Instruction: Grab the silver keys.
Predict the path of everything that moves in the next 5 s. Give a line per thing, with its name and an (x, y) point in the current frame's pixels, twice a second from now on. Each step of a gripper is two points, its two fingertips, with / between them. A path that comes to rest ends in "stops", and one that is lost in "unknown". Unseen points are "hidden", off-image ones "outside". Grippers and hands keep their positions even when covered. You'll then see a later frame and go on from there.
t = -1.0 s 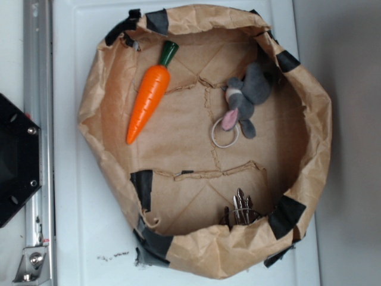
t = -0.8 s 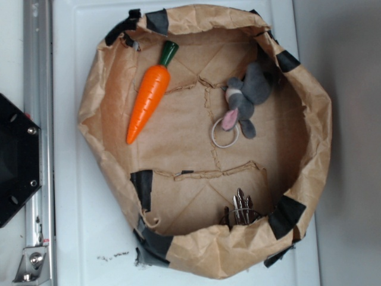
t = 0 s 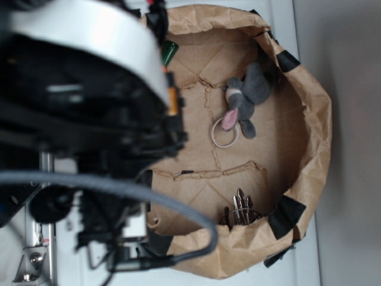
silver keys on a ring: (240, 213) (240, 213) (240, 213) (240, 213) (240, 213) (240, 213) (240, 213) (241, 214) (250, 218) (261, 220) (263, 218)
robot's right gripper: (126, 116)/(132, 202) (174, 102)/(184, 165) (182, 98)/(191, 153) (182, 98)/(191, 153) (188, 102)/(197, 156) (196, 125)/(202, 179) (208, 123)/(222, 172) (209, 148)/(225, 196) (219, 163)/(238, 211) (225, 181)/(239, 229) (234, 192)/(247, 233)

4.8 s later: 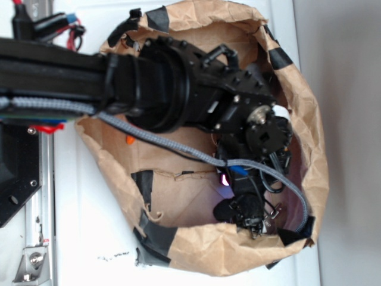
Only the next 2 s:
silver keys on a ring: (262, 218) (263, 217) (265, 216) (247, 174) (217, 104)
gray plush bunny: (244, 101) (244, 101) (244, 101) (241, 101) (236, 99)
robot's right gripper: (231, 186)/(246, 232) (237, 203)/(245, 229) (237, 213)/(241, 226) (238, 203)/(242, 216) (229, 98)/(238, 108)

